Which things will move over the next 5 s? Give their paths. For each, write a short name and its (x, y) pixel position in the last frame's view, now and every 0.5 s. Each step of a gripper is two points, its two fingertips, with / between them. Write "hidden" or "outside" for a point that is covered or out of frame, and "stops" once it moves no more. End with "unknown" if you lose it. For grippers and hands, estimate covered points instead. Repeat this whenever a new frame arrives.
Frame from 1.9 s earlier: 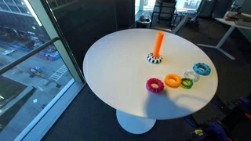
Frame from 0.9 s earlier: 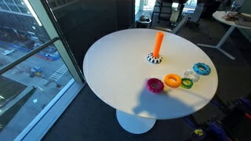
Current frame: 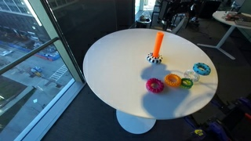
gripper: (184, 28)/(166, 30) (183, 27)/(165, 28) (184, 31)/(166, 33) (177, 38)/(162, 39) (172, 44)/(157, 45) (167, 49)/(154, 50) (164, 51)/(151, 51) (163, 50)/(150, 50) (161, 48)/(148, 47) (164, 47)/(151, 45) (168, 52)/(154, 51)

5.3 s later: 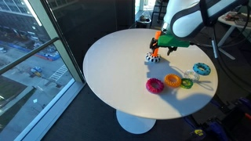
gripper: (167, 54)/(154, 53) (164, 54)/(151, 53) (162, 53)/(149, 51) (162, 53)/(149, 51) (162, 54)/(149, 52) (161, 54)/(149, 53) (161, 55)/(149, 53) (161, 55)/(148, 53) (161, 55)/(149, 53) (161, 55)/(149, 54) (157, 55)/(151, 54)

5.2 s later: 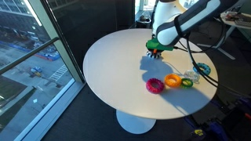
orange stacking peg with striped base: (155, 47) (155, 47) (155, 47) (155, 46) (155, 46) (155, 46) (154, 46) (153, 46) (151, 47) (150, 49) (149, 51)
gripper: (156, 55)/(152, 54) (155, 54)/(153, 54) (160, 51)/(150, 49) (162, 47)/(150, 45) (162, 44)/(151, 41) (159, 43)/(154, 42) (158, 43)/(153, 42) (157, 44)/(151, 42) (155, 45)/(149, 43) (153, 46)/(148, 44) (153, 49)/(148, 47)

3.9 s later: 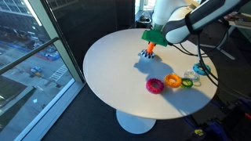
orange stacking peg with striped base: (151, 47) (150, 49) (149, 51) (149, 53) (151, 56) (152, 59) (154, 61) (155, 65) (155, 68) (157, 68) (152, 67)
gripper: (155, 45)/(150, 43) (153, 46)/(148, 44) (153, 49)/(148, 47) (153, 51)/(148, 49) (155, 54)/(149, 52) (157, 56)/(151, 55) (158, 59)/(152, 58) (159, 63)/(153, 62) (160, 67)/(154, 67) (163, 66)/(149, 64) (157, 59)/(144, 56)

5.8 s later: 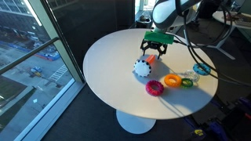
gripper: (158, 58)/(144, 55) (160, 58)/(146, 55) (159, 60)/(145, 56) (155, 59)/(141, 55) (154, 61)/(141, 56) (154, 62)/(140, 58) (154, 63)/(140, 59) (153, 63)/(139, 58) (151, 63)/(138, 59) (150, 65)/(137, 60) (149, 66)/(136, 61)

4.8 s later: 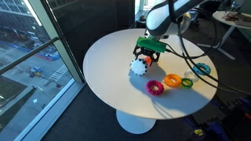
gripper: (150, 65)/(137, 61) (149, 67)/(136, 61) (149, 67)/(136, 61) (148, 67)/(136, 61) (146, 66)/(137, 62) (144, 66)/(138, 63) (144, 66)/(138, 63) (146, 66)/(137, 62) (147, 66)/(135, 60) (146, 67)/(133, 61) (142, 67)/(136, 64)

